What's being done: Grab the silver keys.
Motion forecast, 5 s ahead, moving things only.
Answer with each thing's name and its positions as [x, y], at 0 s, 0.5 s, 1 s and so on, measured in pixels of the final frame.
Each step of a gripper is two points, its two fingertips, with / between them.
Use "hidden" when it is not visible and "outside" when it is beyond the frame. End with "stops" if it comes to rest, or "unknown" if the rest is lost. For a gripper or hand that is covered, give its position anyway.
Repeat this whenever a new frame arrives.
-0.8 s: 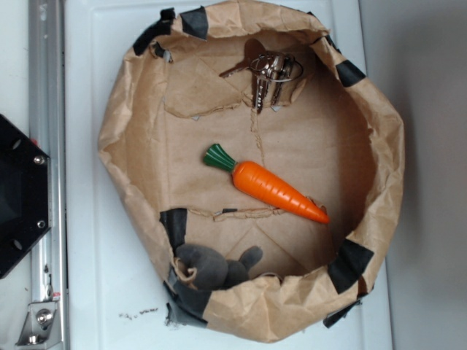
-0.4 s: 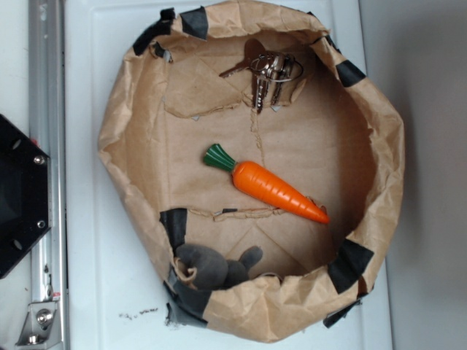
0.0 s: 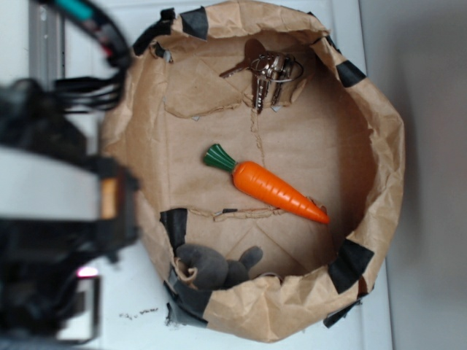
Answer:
robot's right gripper: [84, 162]/[83, 276] [204, 131]/[210, 224] [249, 97]/[268, 174] [245, 94]/[267, 167] [245, 93]/[267, 166] [236, 56]/[265, 126] [229, 53]/[256, 121] [242, 77]/[268, 139] [246, 70]/[274, 131] [249, 58]/[275, 119] [251, 52]/[275, 110]

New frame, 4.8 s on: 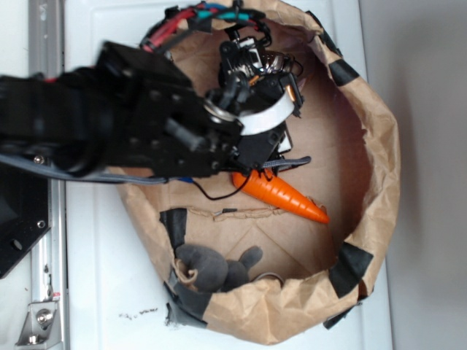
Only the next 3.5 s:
robot's right gripper: [251, 54]/[275, 114] [258, 47]/[282, 104] [268, 44]/[292, 101] [279, 53]/[294, 84] [287, 63]/[294, 79] [277, 72]/[284, 87] [236, 91]/[242, 110] [254, 110]/[260, 128]

